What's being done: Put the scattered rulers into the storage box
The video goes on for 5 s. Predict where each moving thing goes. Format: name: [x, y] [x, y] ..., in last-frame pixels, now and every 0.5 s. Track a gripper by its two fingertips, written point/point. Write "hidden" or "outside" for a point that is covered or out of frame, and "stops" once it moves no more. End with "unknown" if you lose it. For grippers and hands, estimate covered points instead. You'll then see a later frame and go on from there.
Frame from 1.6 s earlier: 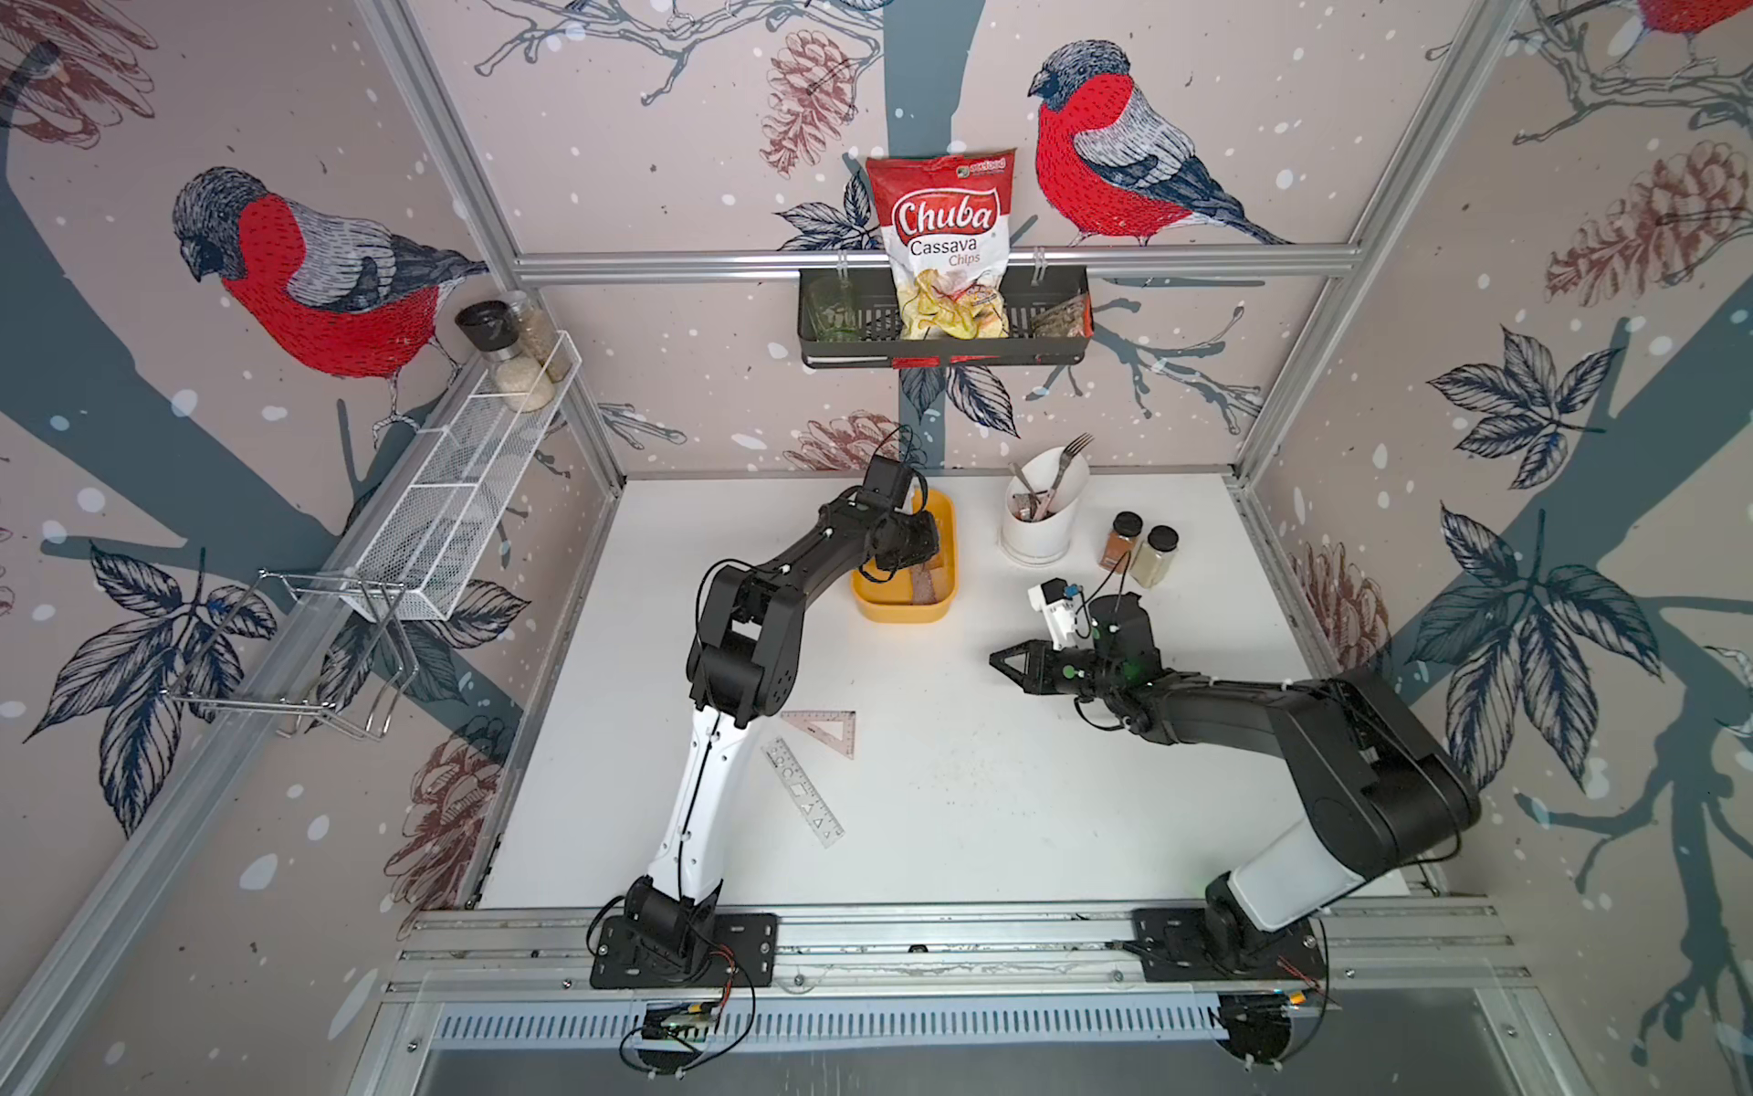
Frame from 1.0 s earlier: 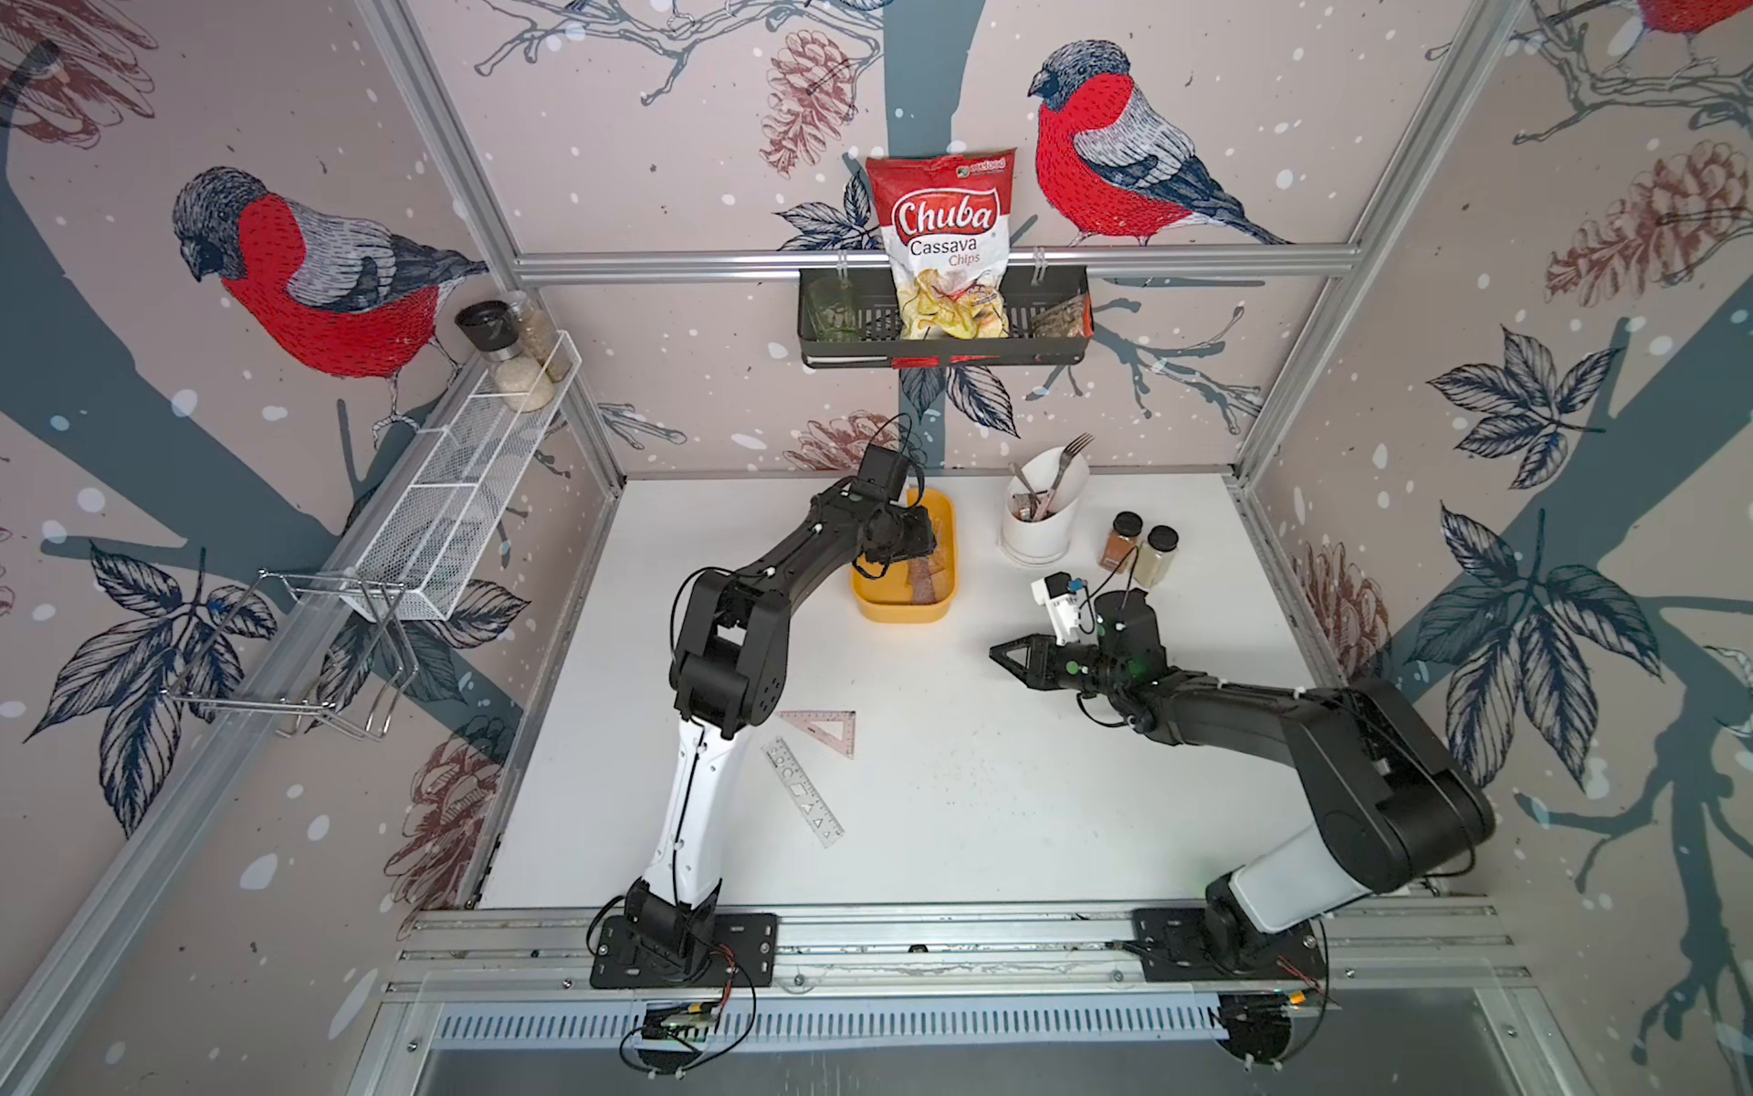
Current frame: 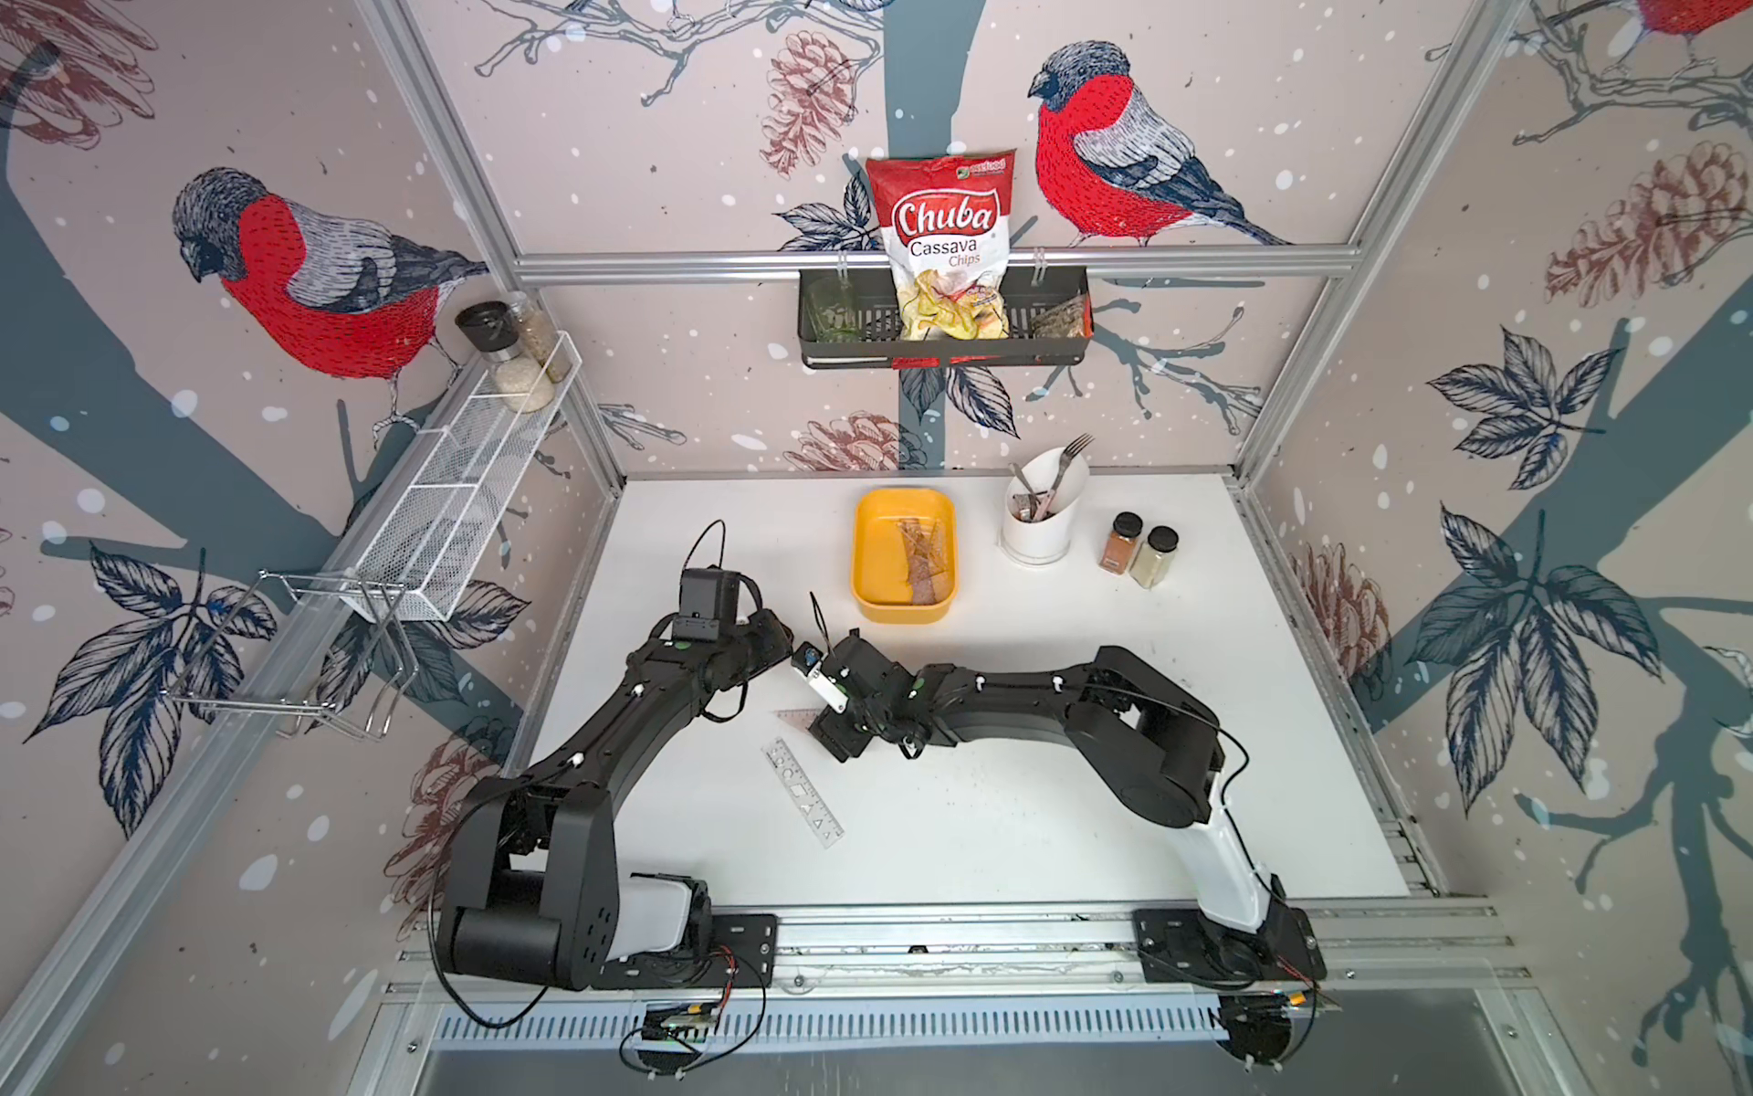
pink triangle ruler: [822, 726] [857, 732] [887, 738] stops
robot's left gripper: [767, 649]/[792, 634] [780, 647]/[802, 632] [813, 675]/[836, 663] [836, 704]/[858, 694] [848, 730]/[869, 721] [831, 724]/[855, 714] [826, 733]/[851, 723] [830, 733]/[854, 723] [846, 742]/[864, 733] [850, 735]/[869, 725] [854, 726]/[872, 715]
robot's right gripper: [814, 732]/[843, 693] [832, 733]/[857, 701] [888, 745]/[917, 711] [933, 739]/[951, 730] [924, 736]/[933, 733] [918, 742]/[920, 741] stops

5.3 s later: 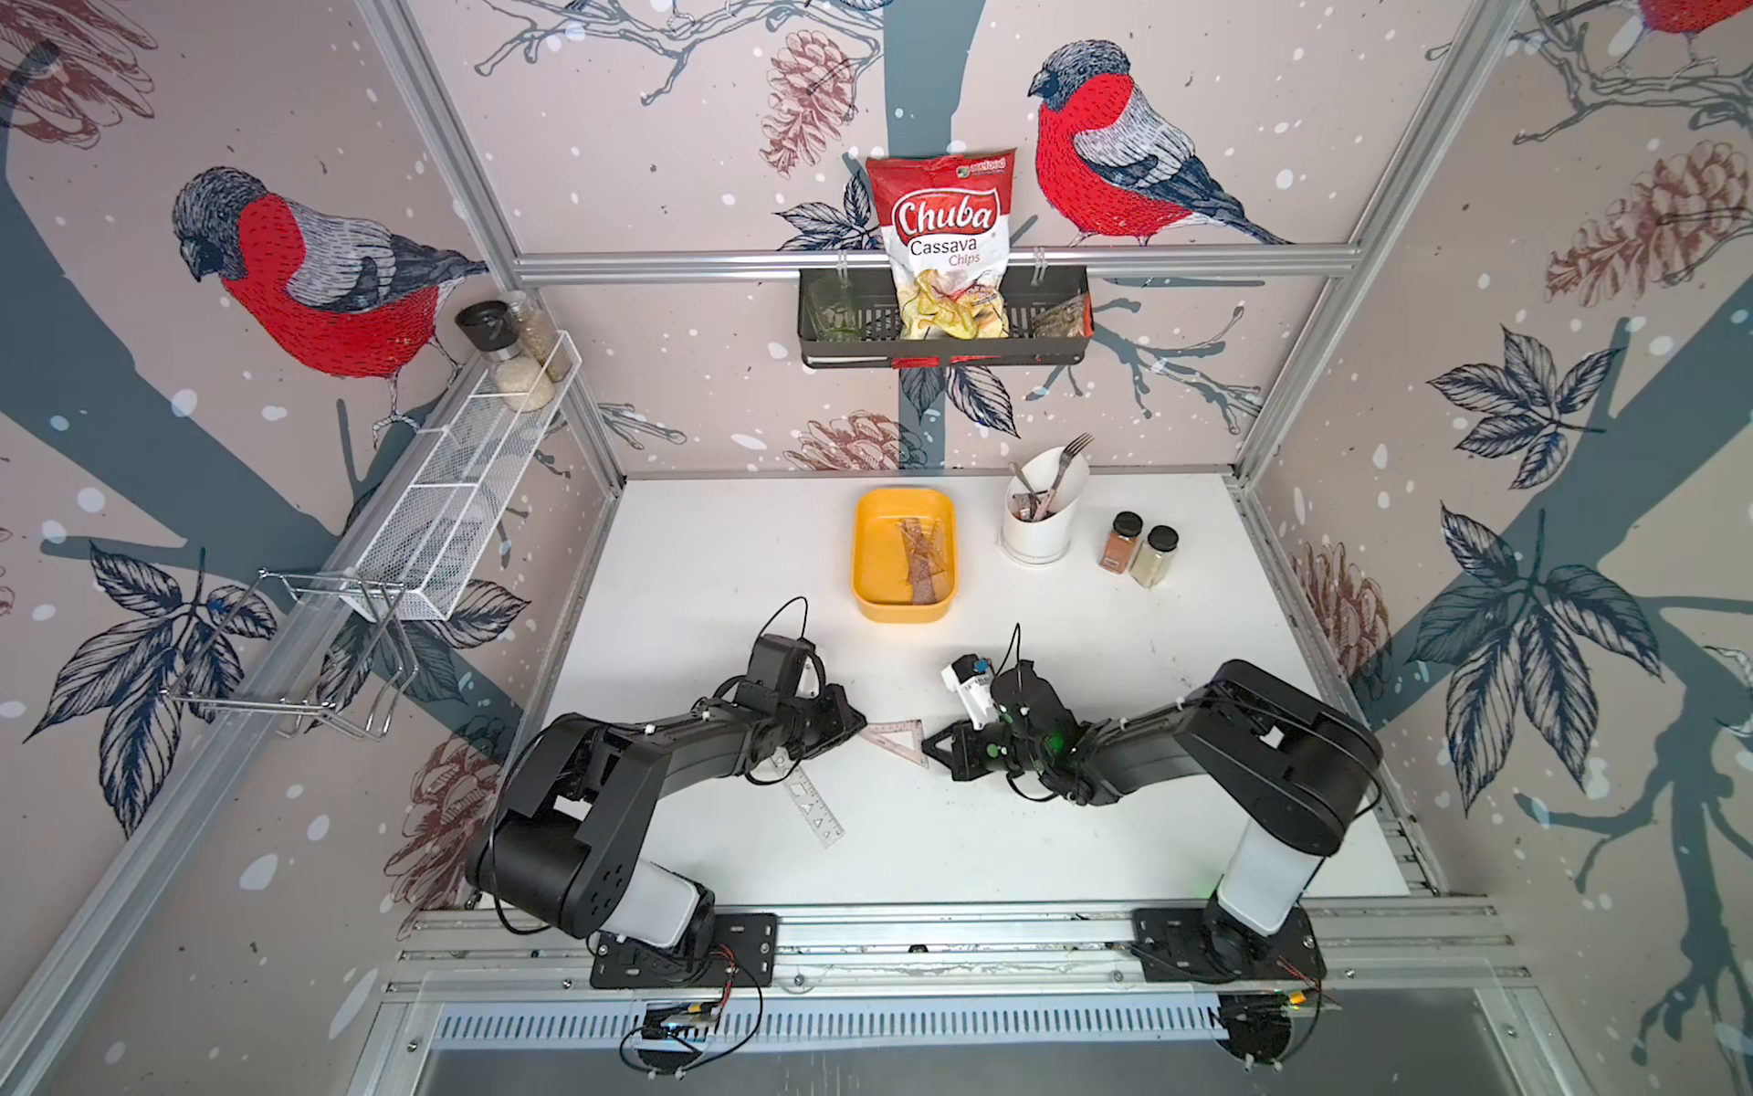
pink triangle ruler: [898, 737] [896, 705] [896, 556] [911, 538] [917, 555] [914, 560] stops
robot's left gripper: [861, 724]/[865, 722] [869, 696]/[870, 695] [886, 538]/[888, 537] [901, 520]/[903, 519] [909, 537]/[911, 536] [906, 546]/[917, 543] [871, 510]/[905, 504] [798, 632]/[834, 621] [748, 753]/[779, 729] [795, 771]/[820, 750] [806, 801]/[830, 780]
robot's right gripper: [925, 748]/[926, 748] [942, 729]/[944, 729] [975, 668]/[977, 668] [987, 659]/[988, 659] [984, 660]/[986, 660] [984, 659]/[986, 659] [983, 655]/[986, 654] [896, 699]/[904, 693] [822, 783]/[841, 761] [850, 771]/[861, 762] [841, 772]/[850, 766]

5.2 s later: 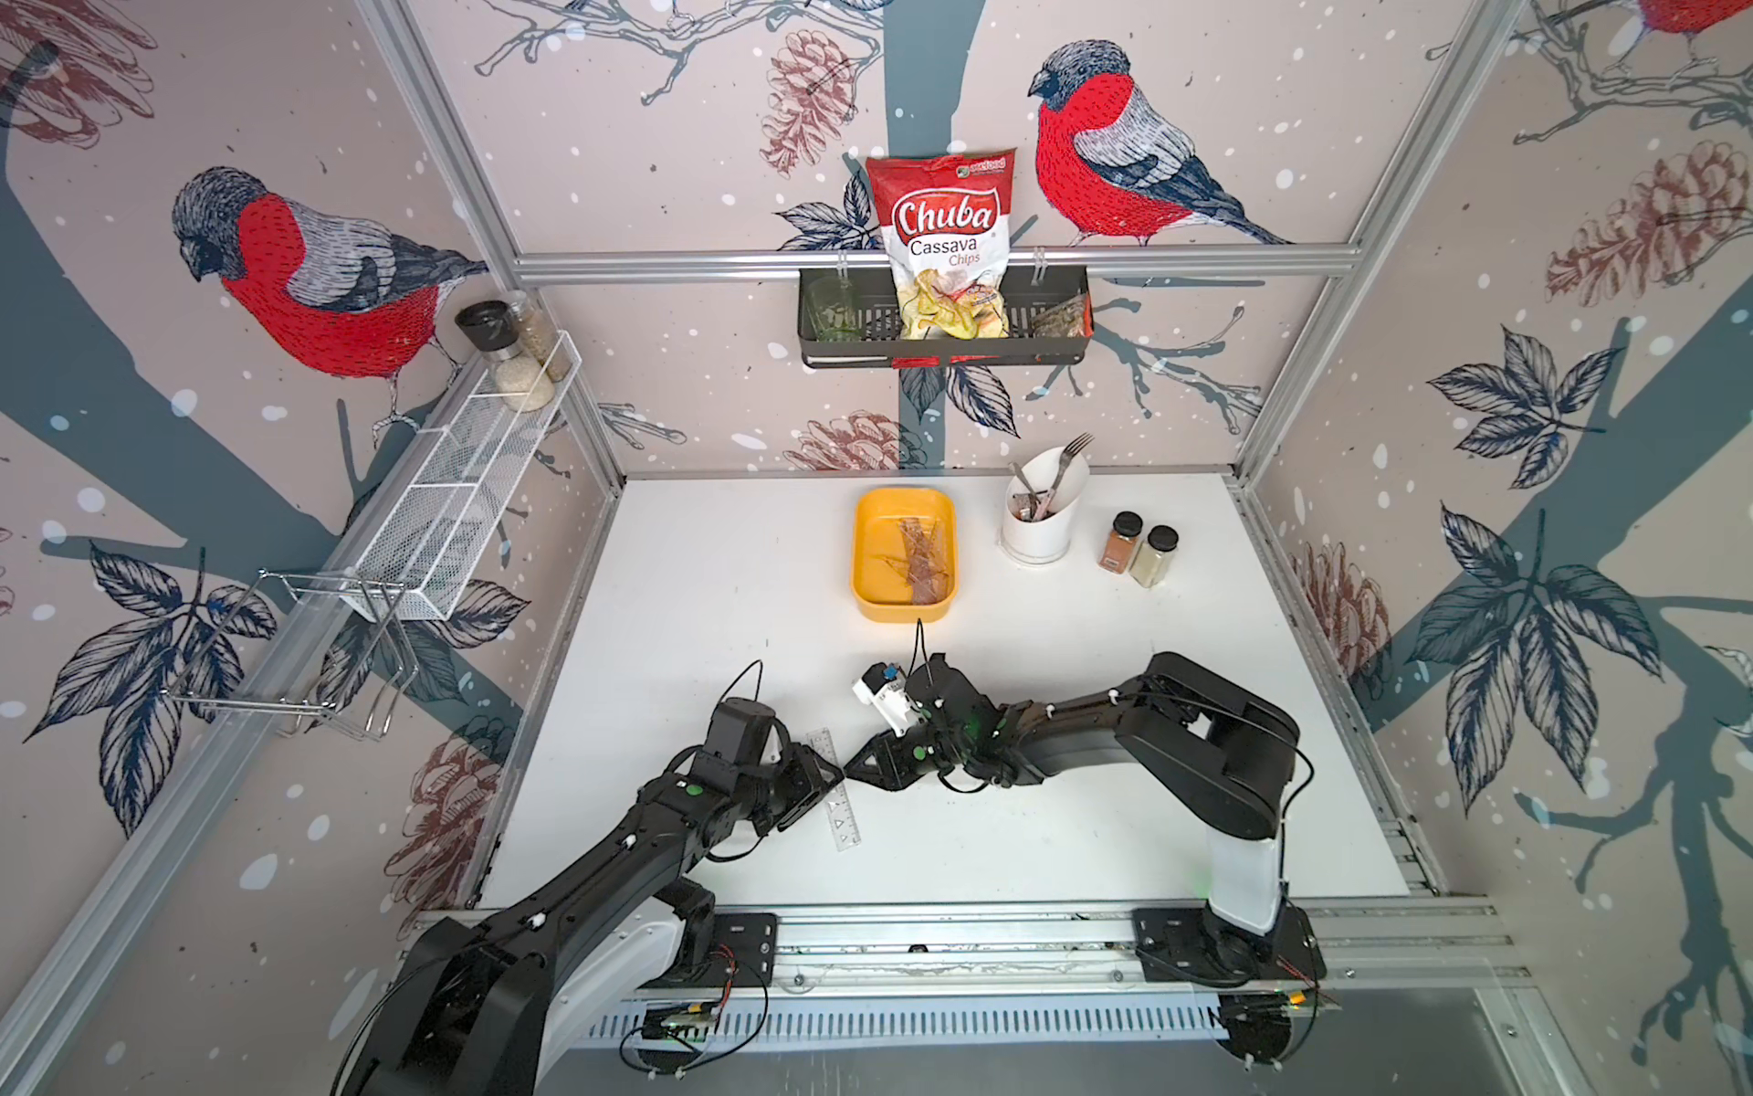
clear straight ruler: [833, 789] [853, 782] [869, 770] stops
robot's left gripper: [818, 798]/[839, 780] [834, 788]/[854, 773] [859, 771]/[878, 757] [848, 760]/[858, 754] [849, 763]/[862, 756] [856, 761]/[868, 754] [844, 760]/[861, 750] [842, 760]/[861, 747] [846, 759]/[865, 746] stops
robot's right gripper: [845, 773]/[854, 767] [858, 763]/[867, 760] [871, 746]/[880, 743] stops

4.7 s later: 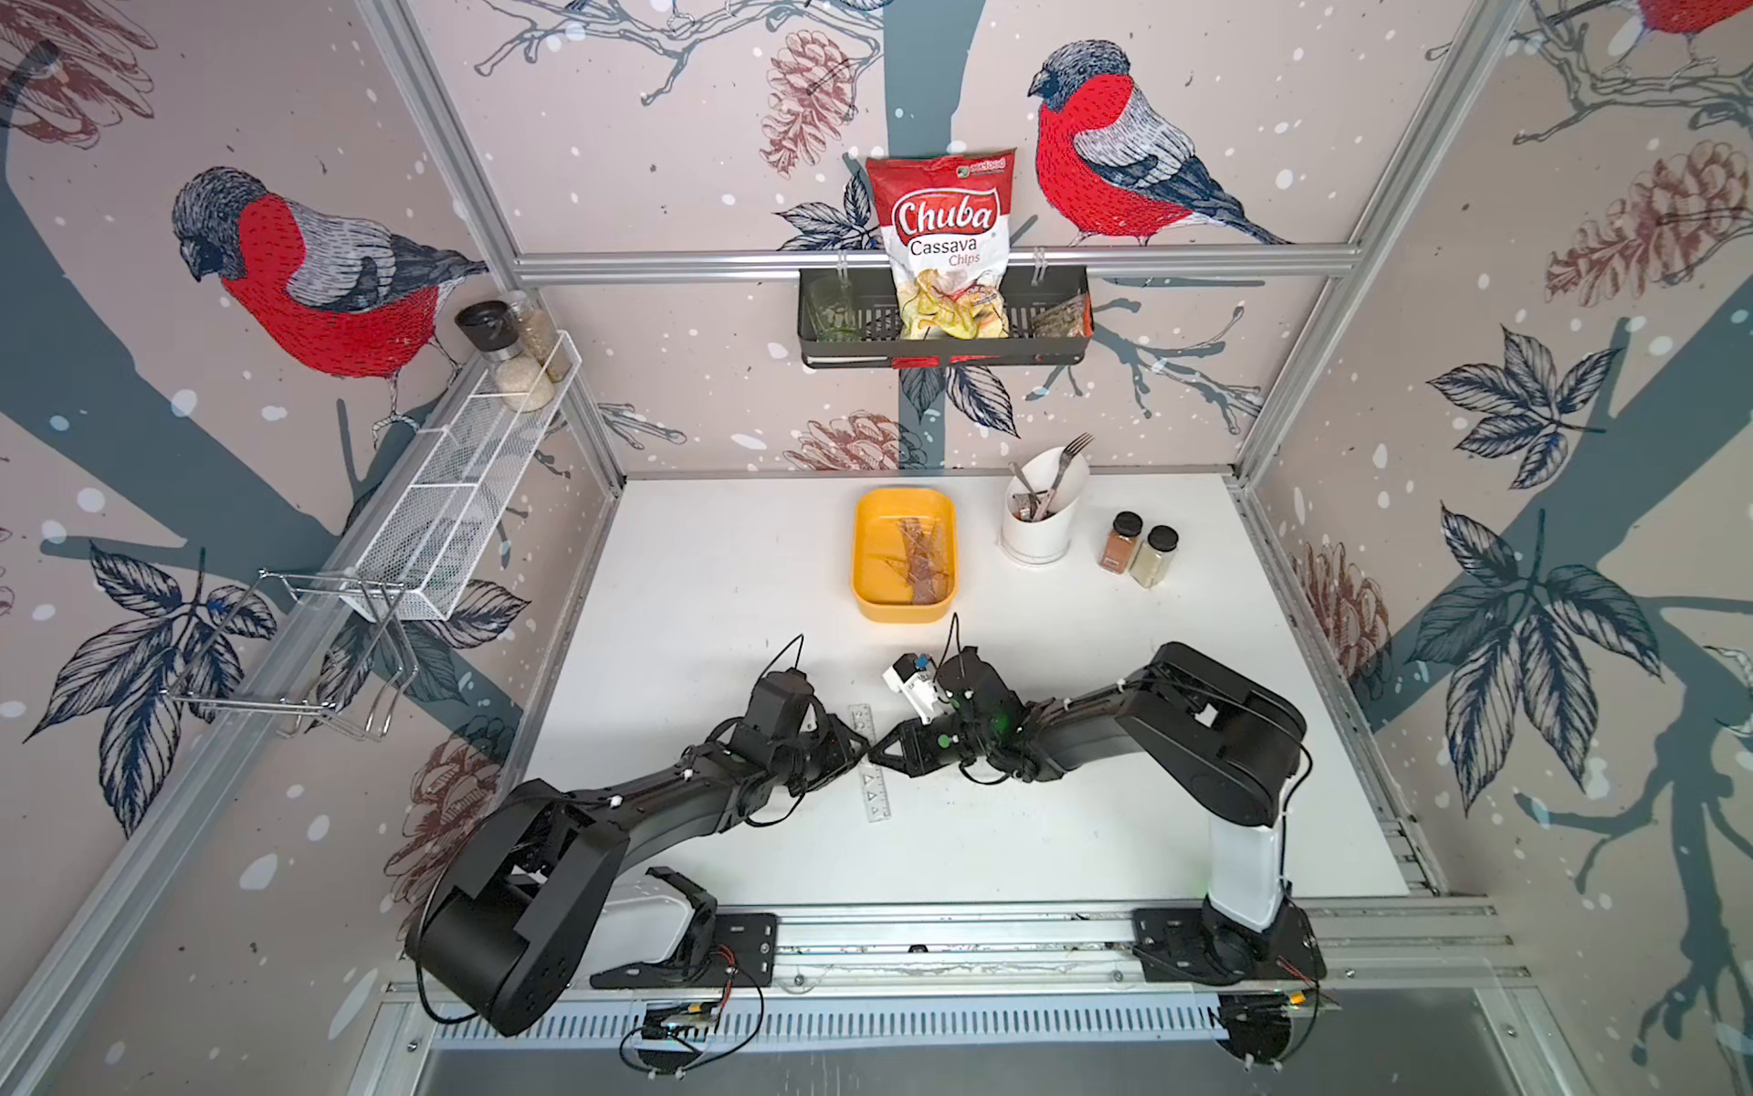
clear straight ruler: [868, 762] [870, 762] [871, 759] [874, 753] [898, 638] [886, 590] [874, 543] [876, 553] stops
robot's left gripper: [855, 755]/[868, 746] [858, 756]/[868, 749] [859, 754]/[869, 748] [869, 747]/[871, 745] [893, 624]/[895, 622] [889, 517]/[892, 516] [870, 531]/[872, 531] [873, 544]/[875, 543] [879, 552]/[881, 551] [881, 555]/[885, 553] [879, 537]/[889, 534]
robot's right gripper: [870, 758]/[875, 756] [878, 752]/[884, 750] [873, 750]/[879, 749] [884, 746]/[890, 745] [953, 673]/[959, 672] [970, 657]/[975, 656] stops

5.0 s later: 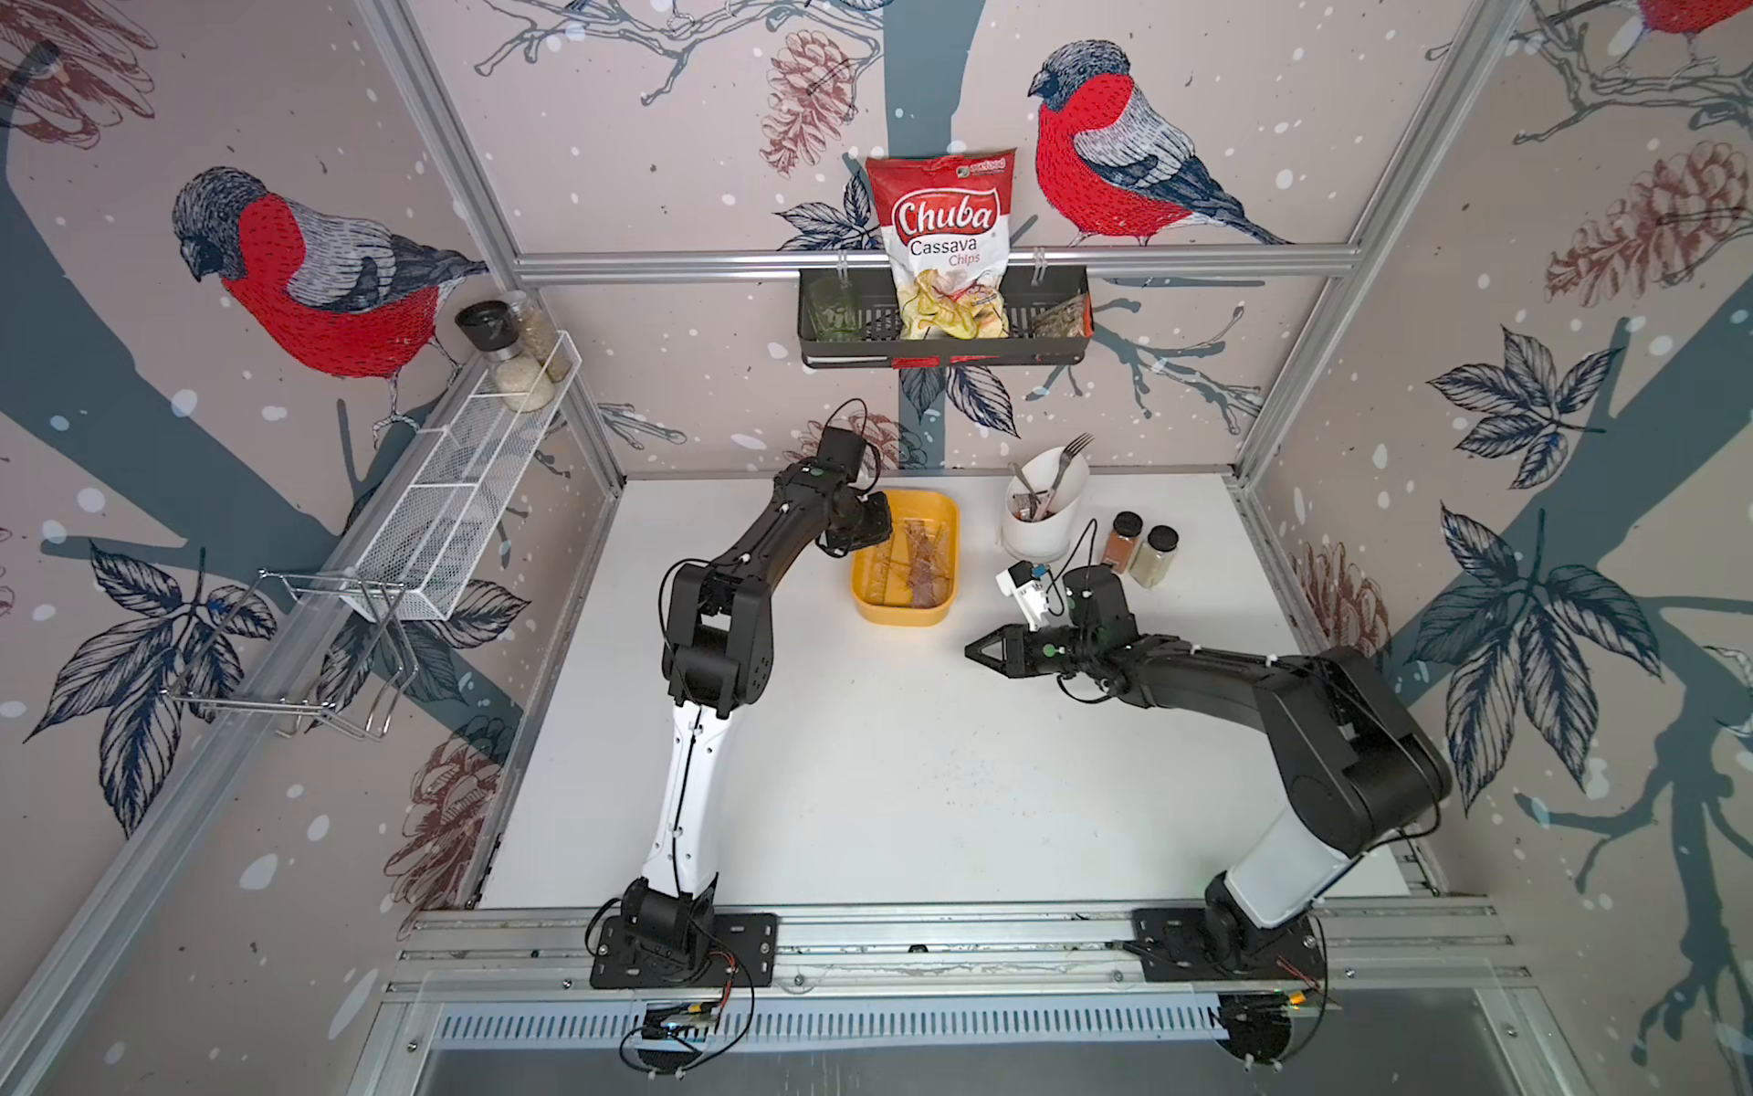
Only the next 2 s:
robot's left gripper: [879, 537]/[889, 534] [820, 534]/[871, 526] [703, 627]/[763, 619] [688, 631]/[747, 630] [682, 615]/[745, 610]
robot's right gripper: [966, 652]/[971, 651] [1003, 601]/[1030, 597] [1139, 627]/[1209, 637] [1168, 626]/[1238, 642] [1173, 602]/[1241, 618]

